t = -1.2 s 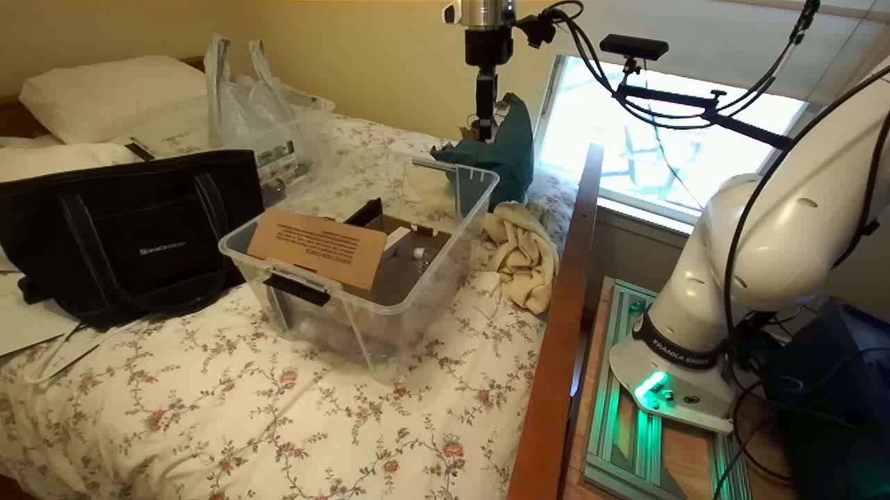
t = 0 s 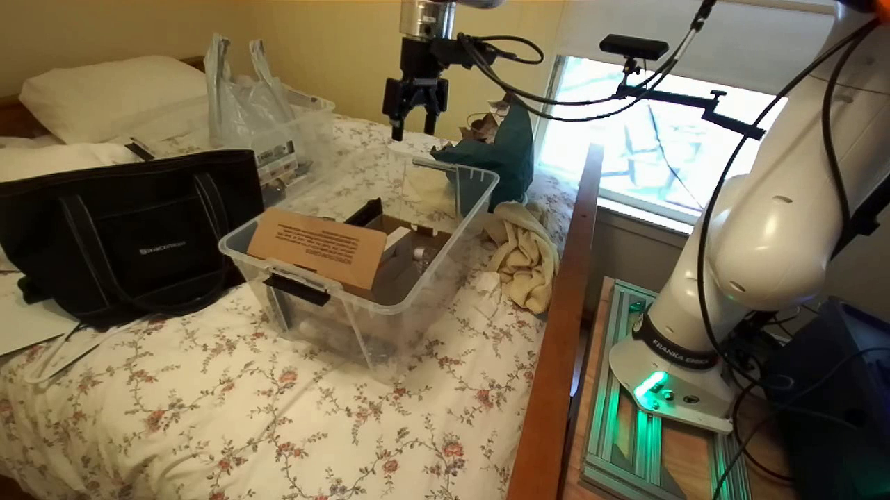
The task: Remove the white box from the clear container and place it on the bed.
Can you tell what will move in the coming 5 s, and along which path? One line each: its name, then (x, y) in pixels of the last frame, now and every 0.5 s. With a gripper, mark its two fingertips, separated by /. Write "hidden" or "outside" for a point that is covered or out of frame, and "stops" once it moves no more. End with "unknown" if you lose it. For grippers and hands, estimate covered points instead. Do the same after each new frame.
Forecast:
gripper: (429, 133)/(399, 139) (407, 143)/(372, 146) (417, 149)/(380, 151) (413, 185)/(374, 186) (393, 208)/(357, 203) (391, 227)/(356, 222) (390, 239)/(357, 235) (391, 242)/(358, 239) (394, 234)/(361, 229) (396, 243)/(363, 241) (391, 254)/(369, 253)

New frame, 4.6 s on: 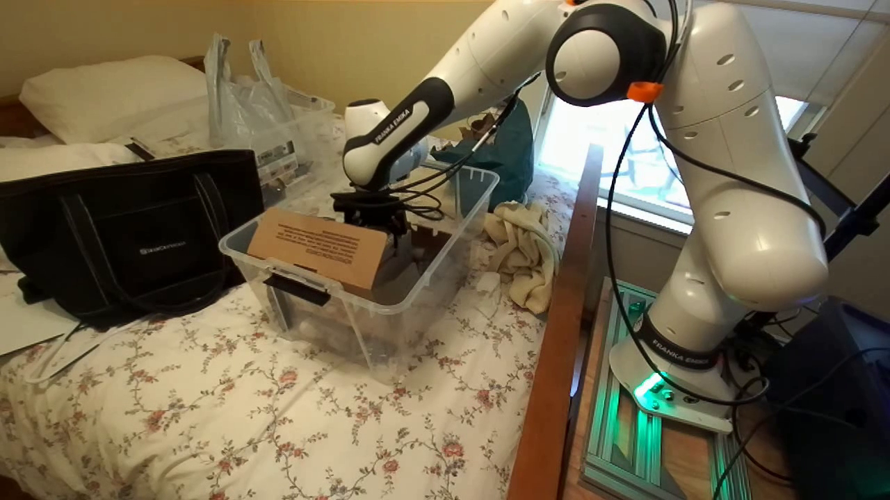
white box with orange end: (388, 258) (372, 270) (370, 256) (369, 228) (364, 174) (344, 136) (319, 137) (309, 195) hidden hidden hidden
gripper: (395, 245)/(362, 243) (389, 255)/(371, 254) (384, 251)/(371, 250) (380, 217)/(367, 215) (379, 161)/(365, 157) (360, 123)/(345, 118) (335, 124)/(319, 119) (320, 138)/(295, 130) (323, 123)/(283, 110) (332, 116)/(290, 109) (355, 127)/(316, 129)

